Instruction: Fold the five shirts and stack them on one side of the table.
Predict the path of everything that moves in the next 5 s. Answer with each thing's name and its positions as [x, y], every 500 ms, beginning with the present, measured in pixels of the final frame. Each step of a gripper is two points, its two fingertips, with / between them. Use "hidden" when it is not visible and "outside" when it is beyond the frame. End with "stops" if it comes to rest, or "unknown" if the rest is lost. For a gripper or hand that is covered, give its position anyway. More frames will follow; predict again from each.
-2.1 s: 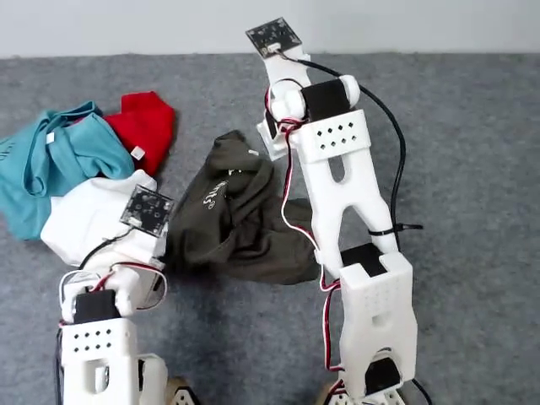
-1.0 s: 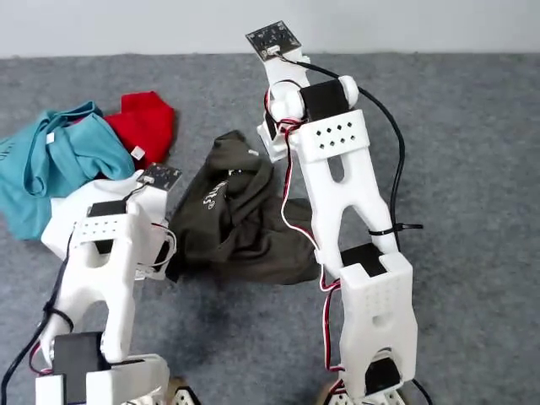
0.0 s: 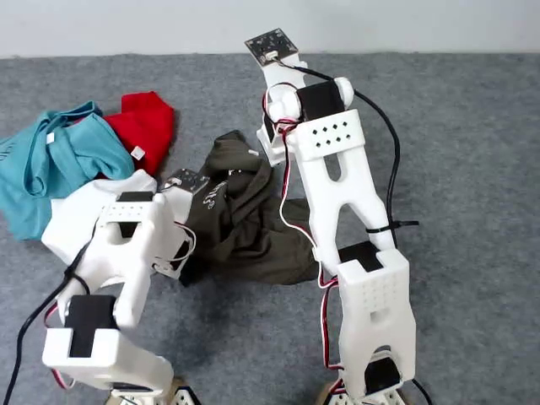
dark olive green T-shirt: [241, 220] [239, 220] [236, 219] [226, 221] [226, 221] [230, 215] [235, 209] [240, 215] [247, 228] [229, 235] [228, 247]
left gripper: [179, 276]/[186, 282] [151, 251]/[159, 256] [123, 226]/[132, 230] [98, 213]/[106, 217] [100, 226]/[109, 230] [102, 227]/[111, 231] stops
right gripper: [284, 155]/[310, 145] [296, 163]/[323, 154] [307, 170]/[335, 163] [290, 191]/[316, 182] [282, 208]/[304, 200] [298, 183]/[314, 177] [315, 158]/[325, 155] [327, 163]/[336, 161] [337, 188]/[347, 185] [320, 282]/[332, 268] [312, 325]/[325, 297]

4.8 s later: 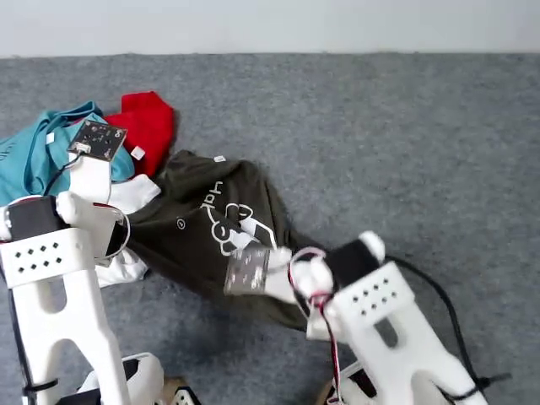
dark olive green T-shirt: [226, 241] [232, 255] [235, 263] [235, 263] [235, 263] [236, 263] [238, 260] [241, 251] [244, 242] [246, 235] [246, 235]
right gripper: [316, 324]/[328, 298] [306, 326]/[320, 296] [295, 348]/[307, 316] [283, 380]/[287, 346] [283, 378]/[282, 354] [282, 373]/[282, 361] [289, 357]/[292, 349] [327, 319]/[341, 309] [366, 280]/[389, 270] [397, 247]/[428, 237] [361, 250]/[389, 236]

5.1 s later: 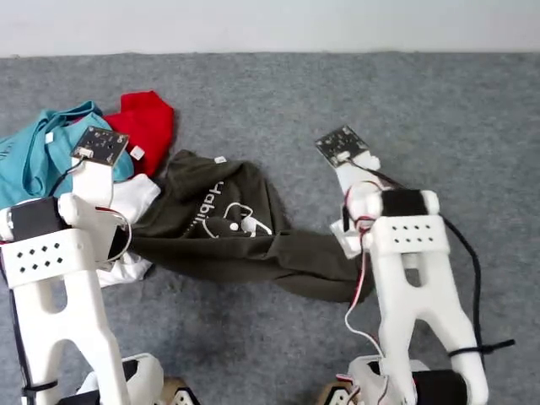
dark olive green T-shirt: [246, 235] [246, 235] [246, 235] [247, 234] [252, 229] [279, 213] [294, 201] [275, 202] [303, 205] [304, 216] [303, 228]
left gripper: [107, 236]/[116, 240] [107, 236]/[116, 240] [107, 236]/[116, 240] [107, 236]/[116, 240] [105, 227]/[114, 230] [94, 179]/[105, 182] [73, 138]/[86, 141] [28, 126]/[44, 130] [52, 133]/[68, 136] [75, 137]/[90, 141] [90, 130]/[105, 134]
right gripper: [352, 251]/[379, 236] [341, 251]/[364, 236] [348, 247]/[358, 240] [350, 240]/[357, 236] [364, 220]/[372, 216] [416, 185]/[427, 183] [466, 150]/[481, 150] [505, 114]/[522, 115] [534, 83]/[537, 85] [533, 94]/[538, 97] [513, 123]/[530, 124]

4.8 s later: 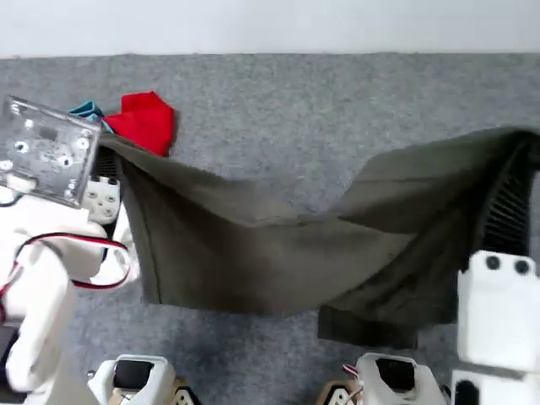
dark olive green T-shirt: [305, 236] [300, 215] [296, 199] [298, 202] [284, 209] [264, 216] [266, 214] [267, 213] [267, 213] [268, 213] [276, 216]
left gripper: [91, 138]/[106, 142] [88, 119]/[103, 123] [81, 99]/[95, 103] [67, 78]/[83, 83] [90, 97]/[104, 101] [99, 105]/[112, 110] stops
right gripper: [523, 139]/[538, 142] [498, 97]/[515, 98] [488, 72]/[504, 71] [518, 99]/[531, 99] [465, 85]/[480, 84] [423, 87]/[435, 87] [435, 87]/[448, 87] [441, 87]/[453, 88] [441, 87]/[454, 88] [442, 87]/[454, 88] [450, 89]/[463, 90]

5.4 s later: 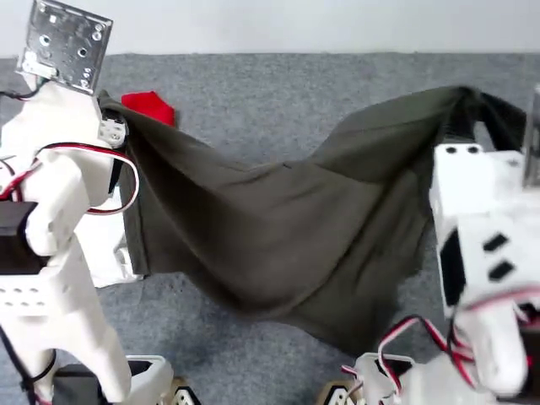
dark olive green T-shirt: [291, 221] [274, 221] [272, 215] [269, 208] stops
left gripper: [97, 104]/[111, 108] [121, 116]/[132, 120] [136, 112]/[147, 115] [152, 107]/[163, 110] [147, 124]/[163, 128] [126, 156]/[153, 161] [125, 264]/[151, 276] [137, 293]/[162, 310] stops
right gripper: [465, 94]/[481, 94] [429, 84]/[441, 84] [399, 95]/[411, 94] [369, 105]/[381, 104] [362, 120]/[379, 115] [370, 136]/[396, 127] [346, 235]/[368, 218] [332, 326]/[349, 302] [315, 342]/[330, 318] [316, 345]/[325, 326] [329, 338]/[334, 329]

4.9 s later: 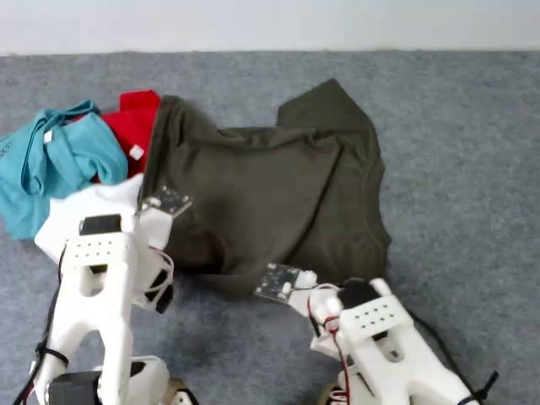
left gripper: [137, 293]/[162, 310] [137, 293]/[162, 310] [137, 293]/[162, 310] [137, 293]/[162, 310] [137, 293]/[162, 310] [137, 293]/[162, 310] [137, 293]/[162, 310] [137, 293]/[162, 310] [137, 286]/[163, 303] [139, 282]/[164, 299] [139, 292]/[165, 309]
right gripper: [329, 340]/[334, 331] [329, 328]/[334, 320] [330, 313]/[340, 294] [329, 339]/[342, 315] [330, 343]/[339, 325] [341, 325]/[346, 317] [353, 292]/[358, 284] [364, 260]/[370, 251] [384, 251]/[394, 240] [376, 288]/[393, 273] [370, 317]/[394, 299]

